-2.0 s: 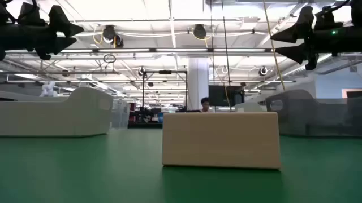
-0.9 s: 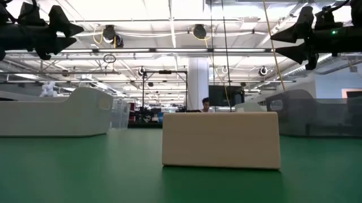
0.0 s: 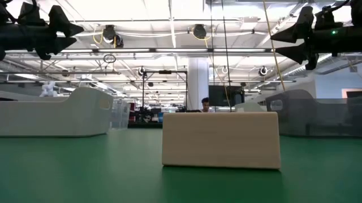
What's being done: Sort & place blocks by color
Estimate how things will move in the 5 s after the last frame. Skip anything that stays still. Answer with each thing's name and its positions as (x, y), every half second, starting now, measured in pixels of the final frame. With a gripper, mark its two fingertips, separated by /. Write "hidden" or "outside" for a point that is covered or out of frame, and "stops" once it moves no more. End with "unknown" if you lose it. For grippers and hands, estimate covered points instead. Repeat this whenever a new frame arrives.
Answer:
robot's right gripper: (272, 43)/(276, 54) (272, 42)/(276, 53) (279, 25)/(280, 40) (270, 4)/(268, 22) (240, 1)/(245, 13) (215, 25)/(221, 33) (199, 59)/(203, 67) (190, 90)/(192, 93) (194, 117)/(195, 116) (198, 121)/(198, 119) (197, 134)/(199, 131)

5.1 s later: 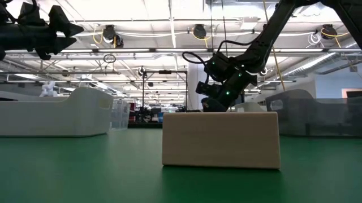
flat green block: hidden hidden (199, 102) (218, 84) (236, 67) (261, 83) (272, 90) hidden hidden hidden hidden
robot's left gripper: (77, 39)/(84, 30) (77, 39)/(84, 30) (77, 39)/(84, 30) (77, 39)/(84, 30) (77, 39)/(84, 30) (77, 39)/(84, 30) (77, 39)/(84, 30) (77, 38)/(83, 28) (77, 37)/(80, 23) (80, 28)/(79, 11) (107, 26)/(110, 10)
robot's right gripper: (197, 134)/(199, 131) (198, 134)/(199, 133) (202, 101)/(203, 101) (212, 63)/(215, 65) (240, 68)/(244, 69) (263, 83)/(268, 83) (273, 96)/(279, 96) (271, 109)/(280, 109) (257, 102)/(269, 105) (246, 95)/(257, 98) (246, 95)/(257, 98)

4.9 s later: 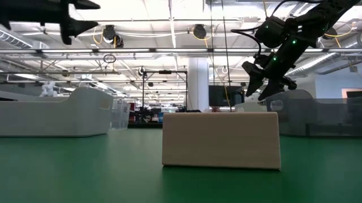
natural wooden block: hidden hidden hidden hidden hidden hidden hidden hidden (23, 48) (95, 35) (137, 30)
robot's left gripper: (101, 25)/(103, 9) (118, 19)/outside outside outside outside outside outside outside (30, 54)/(43, 43) (115, 47)/(122, 39) (141, 14)/(146, 7)
robot's right gripper: (246, 95)/(257, 98) (245, 95)/(255, 99) (241, 92)/(250, 96) (241, 92)/(249, 95) (240, 91)/(248, 94) (239, 90)/(247, 92) (239, 90)/(247, 92) (239, 90)/(247, 92) (237, 88)/(246, 92) (220, 58)/(224, 67) (218, 50)/(222, 60)

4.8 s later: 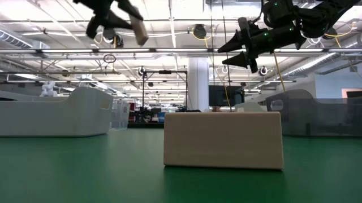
natural wooden block: (139, 27) (135, 35) (123, 56) (93, 80) hidden hidden hidden hidden hidden hidden hidden
robot's left gripper: (138, 26)/(143, 18) (139, 20)/(145, 13) (121, 57)/(127, 55) (86, 83)/(93, 84) (84, 99)/(93, 99) (109, 95)/(120, 89) (131, 53)/(131, 36) (38, 57)/(23, 30) outside outside outside
robot's right gripper: (218, 50)/(222, 60) (218, 50)/(222, 60) (219, 52)/(224, 63) (220, 54)/(226, 63) (220, 55)/(226, 64) (220, 55)/(226, 64) (221, 57)/(227, 65) (222, 63)/(229, 71) stops

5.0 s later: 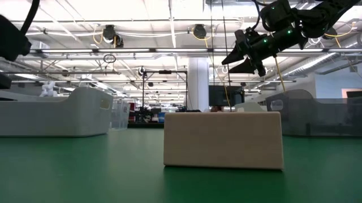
teal cube: hidden (46, 34) (129, 30) (167, 17) (188, 13) (191, 18) (194, 15) (196, 13) (196, 14) (198, 17) (210, 39)
robot's left gripper: outside (16, 49)/outside (142, 39)/(144, 34) (167, 20)/(172, 19) (190, 14)/(194, 14) (190, 21)/(194, 21) (194, 18)/(198, 18) (195, 17)/(199, 16) (195, 18)/(199, 17) (193, 21)/(198, 19) (181, 30)/(190, 30)
robot's right gripper: (222, 63)/(229, 70) (221, 60)/(228, 68) (217, 31)/(217, 47) (217, 3)/(214, 21) (203, 16)/(203, 33) (203, 11)/(201, 29) (202, 5)/(200, 26) (196, 1)/(193, 22) (194, 9)/(193, 18) (197, 12)/(195, 21) (205, 32)/(205, 40)

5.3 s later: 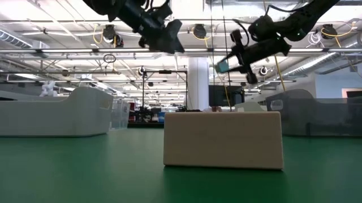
teal cube: (222, 67) (255, 89) (269, 95) hidden hidden hidden hidden hidden hidden hidden hidden
dark green block: hidden hidden hidden hidden hidden hidden hidden hidden (176, 61) (176, 26) (179, 15)
robot's left gripper: (174, 54)/(183, 52) (164, 71)/(172, 68) (169, 94)/(177, 92) (171, 108)/(183, 105) (171, 120)/(183, 117) (169, 125)/(181, 124) (168, 129)/(179, 131) (168, 119)/(175, 119) (175, 58)/(180, 53) (175, 29)/(180, 23) (179, 18)/(183, 14)
robot's right gripper: (219, 65)/(222, 71) (257, 91)/(263, 93) (260, 92)/(271, 96) (254, 89)/(267, 94) (252, 87)/(265, 93) (249, 85)/(261, 91) (249, 85)/(261, 91) (249, 85)/(261, 91) (240, 80)/(251, 88) (223, 45)/(227, 60) (215, 17)/(214, 37)

